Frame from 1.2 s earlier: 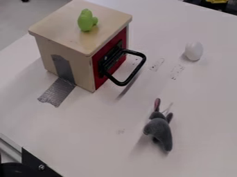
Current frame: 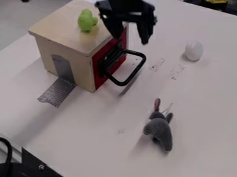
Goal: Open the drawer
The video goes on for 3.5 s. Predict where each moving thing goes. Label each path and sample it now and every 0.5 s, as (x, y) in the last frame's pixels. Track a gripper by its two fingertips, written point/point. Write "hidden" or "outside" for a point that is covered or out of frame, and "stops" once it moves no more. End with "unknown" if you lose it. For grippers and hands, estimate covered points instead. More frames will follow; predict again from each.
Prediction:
red-fronted wooden drawer: (87, 49) (87, 49) (87, 49) (88, 50) (88, 50) (92, 51) (107, 57) (117, 61)
gray plush toy: (160, 128) (160, 128) (160, 128) (160, 128) (160, 128) (160, 128) (162, 130) (163, 131)
black robot gripper: (117, 38)/(145, 44) (118, 57)/(145, 63) (122, 53)/(147, 61) (127, 78)/(149, 94) (124, 77)/(145, 93) (133, 87)/(143, 94) (153, 98)/(160, 103) (165, 102)/(172, 107)

